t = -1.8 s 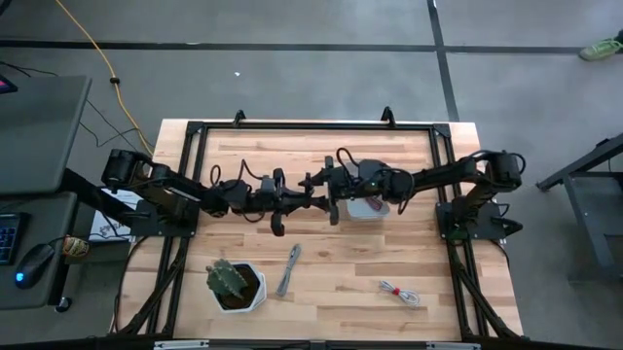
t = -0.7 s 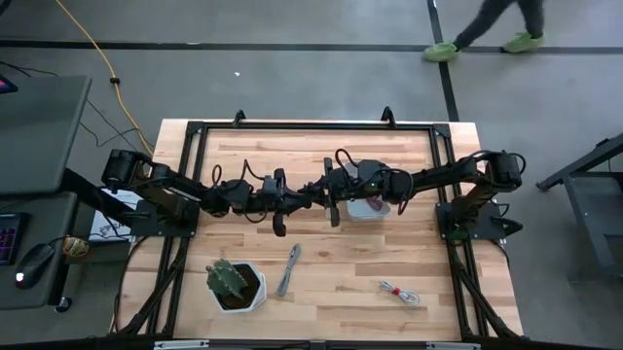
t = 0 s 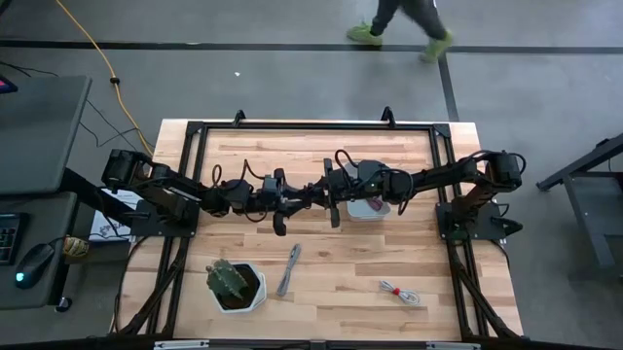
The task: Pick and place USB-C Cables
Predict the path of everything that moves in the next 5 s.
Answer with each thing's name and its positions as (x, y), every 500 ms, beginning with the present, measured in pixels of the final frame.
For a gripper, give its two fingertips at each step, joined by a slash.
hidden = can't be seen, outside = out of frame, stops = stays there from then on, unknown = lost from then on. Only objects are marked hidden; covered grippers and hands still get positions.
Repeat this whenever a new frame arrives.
black coiled cable: (311, 195) (308, 195) (313, 195) (338, 189) (363, 175) (362, 182) (360, 186) stops
robot's left gripper: (312, 195)/(312, 201) (312, 194)/(313, 210) (311, 193)/(311, 210) (298, 186)/(300, 203) (292, 182)/(295, 198) stops
robot's right gripper: (299, 196)/(299, 194) (299, 196)/(299, 194) (304, 196)/(304, 194) (330, 188)/(330, 186) (355, 172)/(356, 171) (355, 189)/(356, 188) (356, 190)/(359, 189) (357, 189)/(359, 188) (358, 186)/(360, 184) (357, 184)/(363, 179) (359, 187)/(367, 181)

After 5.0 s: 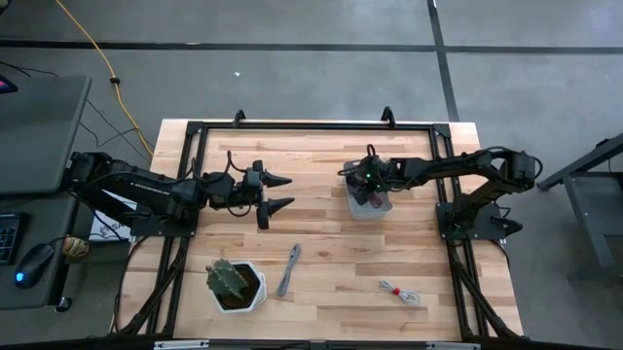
robot's left gripper: (292, 181)/(295, 198) (292, 182)/(295, 199) (292, 183)/(294, 201) (291, 186)/(294, 204) (291, 186)/(294, 204) (291, 185)/(294, 202) (297, 201)/(305, 216) (289, 235)/(297, 250) (290, 254)/(298, 268) stops
robot's right gripper: (359, 187)/(367, 181) (352, 181)/(359, 172) (337, 212)/(337, 198) (340, 197)/(341, 183) (354, 200)/(353, 186) stops

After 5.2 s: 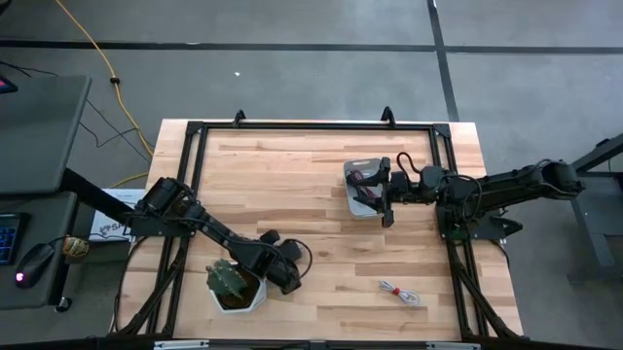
gray coiled cable: hidden hidden (320, 213) (293, 207) (282, 205) (288, 203) (295, 205) (297, 207) (298, 208) (301, 209) (305, 209)
robot's left gripper: (291, 256)/(294, 261) (307, 244)/(307, 245) (319, 217)/(319, 217) (286, 199)/(286, 199) (286, 199)/(286, 199) (288, 193)/(288, 193) (302, 200)/(302, 200) (302, 201)/(302, 202) (301, 199)/(301, 199) (307, 204)/(307, 204) (310, 205)/(310, 205)
robot's right gripper: (353, 197)/(353, 184) (353, 197)/(353, 184) (352, 199)/(352, 186) (353, 198)/(352, 186) (353, 199)/(352, 186) (343, 200)/(344, 188) (308, 211)/(307, 198) (299, 213)/(297, 201) stops

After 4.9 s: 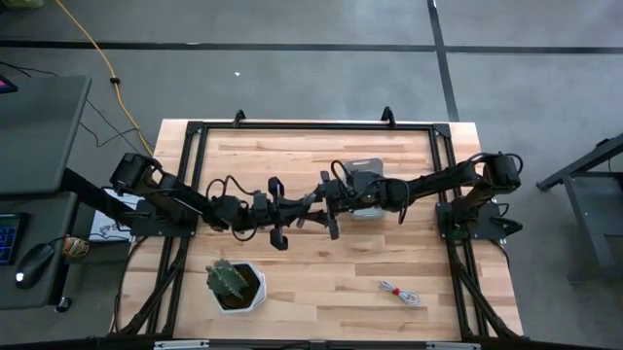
gray coiled cable: (306, 210) (305, 205) (310, 200) (346, 185) (363, 181) (374, 181) (375, 182) (372, 183) (369, 184) stops
robot's left gripper: (310, 205)/(310, 205) (310, 204)/(310, 205) (309, 201)/(310, 212) (295, 194)/(297, 211) (289, 188)/(292, 205) (288, 185)/(292, 202) (258, 175)/(261, 191) stops
robot's right gripper: (298, 214)/(297, 202) (297, 207)/(297, 205) (298, 205)/(298, 204) (340, 188)/(340, 187) (366, 180)/(366, 179) (365, 180)/(365, 180) (365, 181)/(365, 180) (362, 175)/(363, 174) (359, 187)/(359, 187) stops

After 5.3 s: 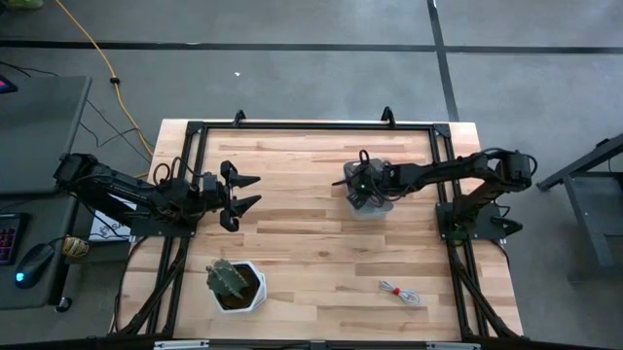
robot's right gripper: (358, 186)/(362, 182) (367, 180)/(376, 174) (357, 192)/(362, 182) (371, 195)/(374, 183) (372, 196)/(374, 184) (372, 198)/(374, 186) (383, 221)/(377, 208) (383, 263)/(378, 251) (392, 286)/(395, 275) (397, 294)/(402, 283) (395, 293)/(401, 283)

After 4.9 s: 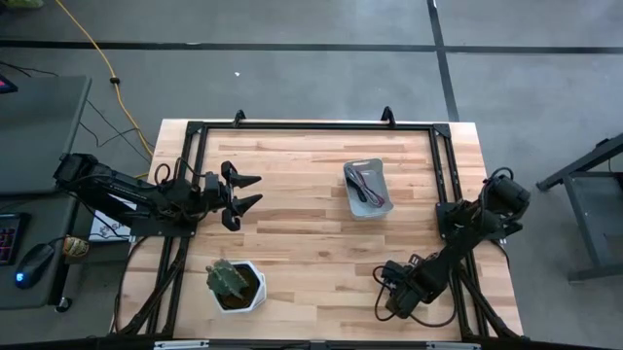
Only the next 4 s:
white cable with red tie: hidden hidden hidden hidden hidden (315, 266) (318, 218) (335, 208) (351, 199)
robot's right gripper: (395, 293)/(401, 283) (395, 292)/(401, 282) (398, 286)/(400, 284) (400, 287)/(401, 285) (367, 288)/(367, 286) (311, 270)/(310, 268) (312, 223)/(312, 221) (348, 201)/(348, 199) (348, 200)/(347, 198)

